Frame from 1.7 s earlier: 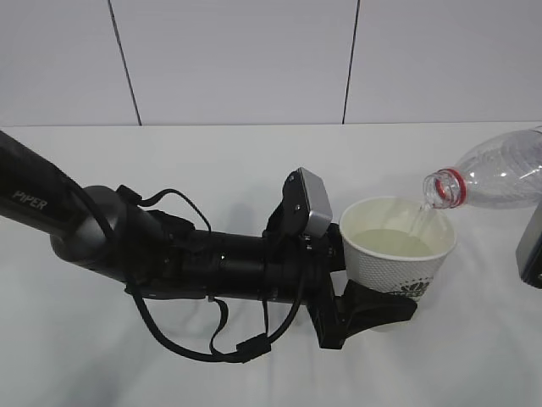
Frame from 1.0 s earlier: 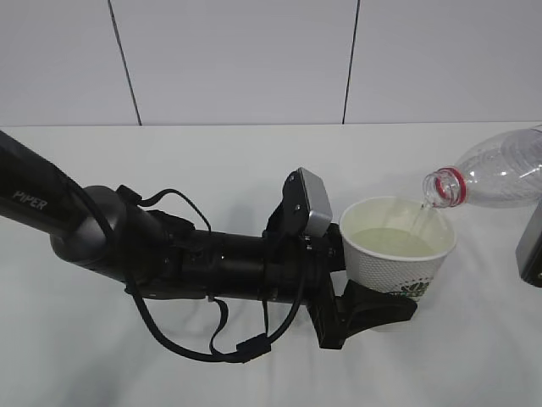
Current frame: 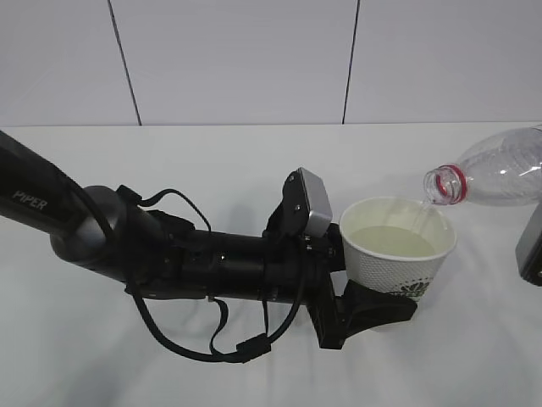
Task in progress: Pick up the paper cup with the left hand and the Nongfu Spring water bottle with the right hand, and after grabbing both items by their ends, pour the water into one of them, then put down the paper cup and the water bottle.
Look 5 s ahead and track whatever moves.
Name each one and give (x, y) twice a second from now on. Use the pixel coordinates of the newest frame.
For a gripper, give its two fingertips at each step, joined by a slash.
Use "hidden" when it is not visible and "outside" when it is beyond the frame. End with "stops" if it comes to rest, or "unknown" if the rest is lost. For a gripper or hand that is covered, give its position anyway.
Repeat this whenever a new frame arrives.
white paper cup: (395, 259) (395, 257) (393, 253) (391, 247) (390, 244) (389, 242) (389, 242) (389, 242) (389, 241) (389, 241) (387, 235)
clear Nongfu Spring water bottle: (517, 167) (523, 157) (532, 143) (539, 157) (536, 172) (529, 183) (518, 195) (505, 163) (486, 156) (467, 148) (456, 150)
robot's left gripper: (391, 266)/(410, 306) (390, 266)/(410, 306) (389, 260)/(410, 298) (387, 254)/(409, 290) (386, 252)/(409, 287) (386, 250)/(409, 286) (385, 250)/(409, 285) (385, 250)/(409, 285) (385, 249)/(409, 284) (385, 249)/(409, 284) (383, 244)/(408, 277)
robot's right gripper: outside (537, 165)/outside (531, 163)/outside (526, 157)/outside (528, 147)/outside (515, 167)/outside (479, 198)/(519, 197) (460, 179)/(498, 178) (444, 165)/(479, 165) (428, 162)/(461, 162) (421, 162)/(453, 161)

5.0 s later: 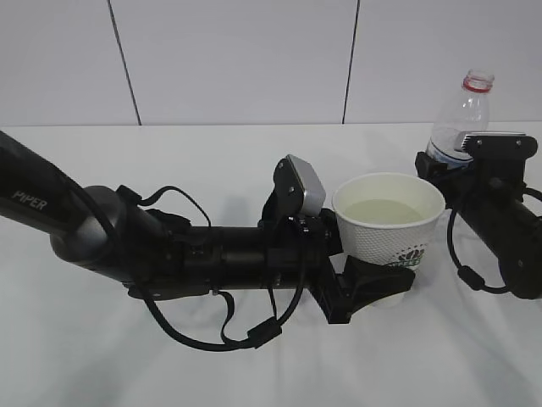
white paper cup: (387, 235) (387, 235) (387, 235) (387, 235) (387, 235) (387, 235) (387, 235) (386, 232) (381, 224) (368, 211) (339, 195)
robot's left gripper: (383, 244)/(408, 277) (383, 244)/(408, 277) (383, 244)/(408, 277) (383, 243)/(408, 276) (383, 243)/(408, 276) (383, 243)/(408, 276) (383, 243)/(408, 276) (384, 243)/(408, 276) (378, 230)/(405, 258) (367, 225)/(395, 250) (353, 218)/(379, 238)
robot's right gripper: (421, 162)/(453, 161) (418, 162)/(456, 161) (416, 162)/(458, 161) (417, 158)/(460, 157) (423, 166)/(467, 165) (437, 178)/(484, 177) (459, 202)/(507, 201) (496, 177)/outside (518, 158)/outside (515, 166)/outside (515, 167)/outside

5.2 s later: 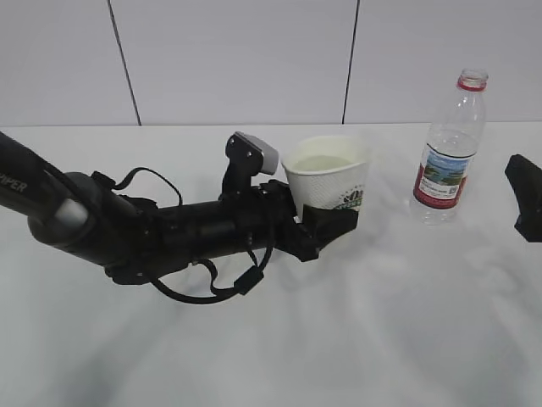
white paper cup: (327, 189) (300, 177) (274, 165) (247, 155) (221, 159) (189, 156) (172, 155) (151, 163) (125, 168) (108, 163) (104, 152)
robot's left gripper: (329, 203)/(354, 220) (296, 181)/(320, 194) (270, 169)/(293, 179) (255, 166)/(277, 176) (229, 172)/(250, 181) (198, 167)/(219, 173) (183, 160)/(205, 166) (154, 179)/(179, 183) (130, 184)/(158, 185) (105, 180)/(135, 177) (102, 170)/(133, 169)

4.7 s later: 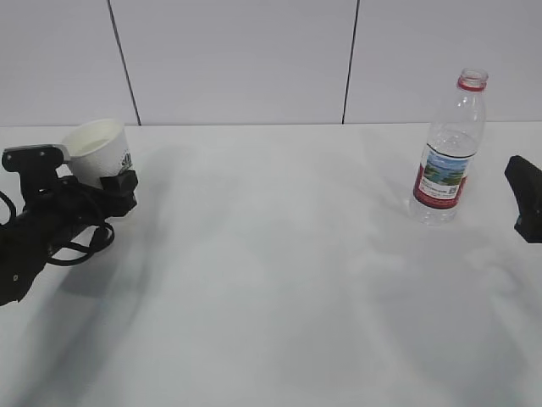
white paper cup: (102, 161) (106, 146) (112, 135) (113, 133) (113, 147) (113, 165) (113, 165) (113, 166) (113, 166) (112, 167) (110, 170)
robot's left gripper: (101, 179)/(132, 177) (104, 161)/(135, 159) (111, 146)/(141, 144) (114, 150)/(143, 148) (113, 165)/(142, 164) (111, 179)/(140, 177) (109, 179)/(142, 177) (106, 178)/(145, 176) (105, 175)/(146, 173) (105, 177)/(145, 175) (103, 182)/(143, 180)

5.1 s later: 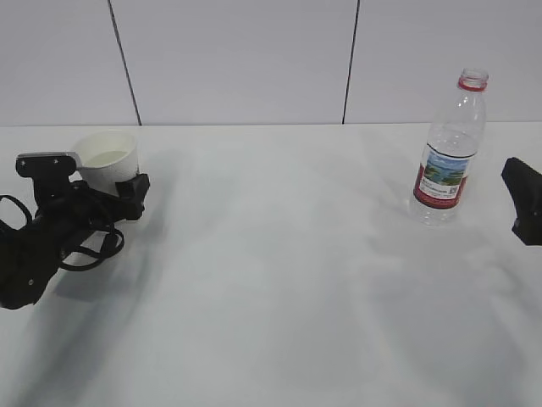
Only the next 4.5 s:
robot's left gripper: (103, 182)/(144, 180) (106, 185)/(146, 183) (105, 196)/(146, 194) (102, 197)/(143, 195) (95, 204)/(135, 203) (119, 214)/(156, 215) (98, 197)/(138, 199) (79, 143)/(121, 144) (75, 153)/(119, 155) (58, 157)/(103, 158)
robot's right gripper: (512, 170)/outside (512, 170)/outside (512, 171)/outside (512, 171)/outside (512, 171)/outside (512, 171)/outside (504, 157)/outside (501, 120)/outside (502, 91)/outside (514, 59)/outside

